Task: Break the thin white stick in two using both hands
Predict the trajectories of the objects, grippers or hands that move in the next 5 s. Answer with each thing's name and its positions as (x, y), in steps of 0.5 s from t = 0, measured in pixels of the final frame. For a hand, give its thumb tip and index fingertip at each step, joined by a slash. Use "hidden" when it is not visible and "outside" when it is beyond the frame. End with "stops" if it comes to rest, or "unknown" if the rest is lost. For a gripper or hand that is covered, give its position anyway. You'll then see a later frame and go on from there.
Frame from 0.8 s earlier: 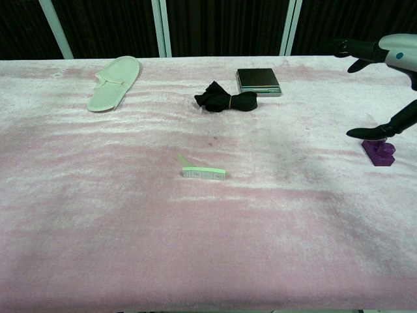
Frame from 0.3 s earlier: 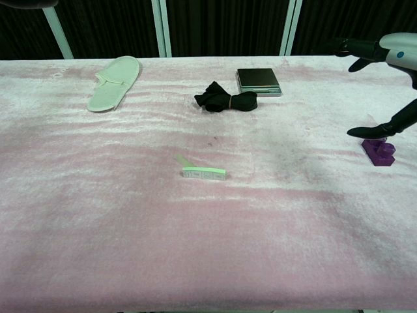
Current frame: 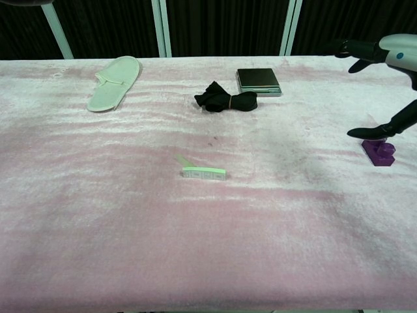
light green sticky note pad: (204, 173) (204, 173) (204, 173) (204, 173) (204, 173) (204, 173) (204, 173) (211, 165) (226, 139) (224, 113) (197, 100)
thin pale green paper strip: (186, 163) (186, 163) (186, 163) (186, 163) (186, 163) (187, 163) (188, 162) (194, 155) (203, 132) (196, 107) (171, 93)
left robot hand: (53, 1)/(78, 0) (47, 19)/(67, 0) (32, 34)/(47, 0) (20, 47)/(32, 0) (9, 49)/(19, 0) (4, 48)/(14, 0) (7, 49)/(17, 0) (14, 48)/(27, 0) (50, 53)/(73, 0) (109, 69)/(144, 18) (127, 97)/(161, 60)
right robot hand: (347, 133)/(313, 52) (333, 150)/(298, 72) (260, 173)/(230, 103) (218, 179)/(202, 133) (209, 183)/(200, 158) (206, 177)/(205, 166) (207, 174)/(209, 168) (215, 165)/(217, 161) (230, 139)/(231, 133) (230, 110)/(229, 104) (204, 95)/(204, 90)

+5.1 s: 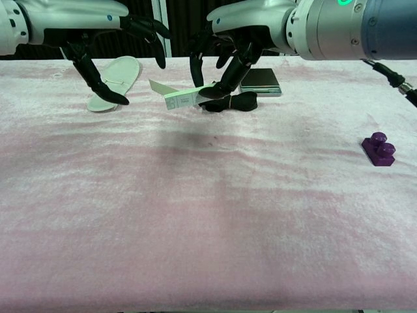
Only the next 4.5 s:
light green sticky note pad: (191, 97) (190, 102) (192, 103) (196, 100) (210, 98) (231, 116) (241, 142) (247, 175) (249, 183) (249, 183)
thin pale green paper strip: (166, 90) (166, 96) (167, 96) (167, 95) (159, 91) (114, 98) (108, 127) (125, 157) (127, 162) (127, 162)
left robot hand: (129, 103)/(163, 68) (145, 102)/(166, 83) (155, 97)/(162, 90) (159, 97)/(161, 91) (146, 91)/(147, 85) (104, 97)/(105, 92) (101, 125)/(101, 121) (116, 152)/(125, 137) (91, 132)/(115, 90) outside
right robot hand: (199, 93)/(199, 87) (198, 98)/(199, 93) (200, 99)/(202, 93) (203, 97)/(205, 92) (217, 94)/(218, 89) (237, 113)/(238, 108) (245, 140)/(246, 135) (250, 169)/(238, 150) (276, 136)/(257, 90) (370, 106)/(349, 39)

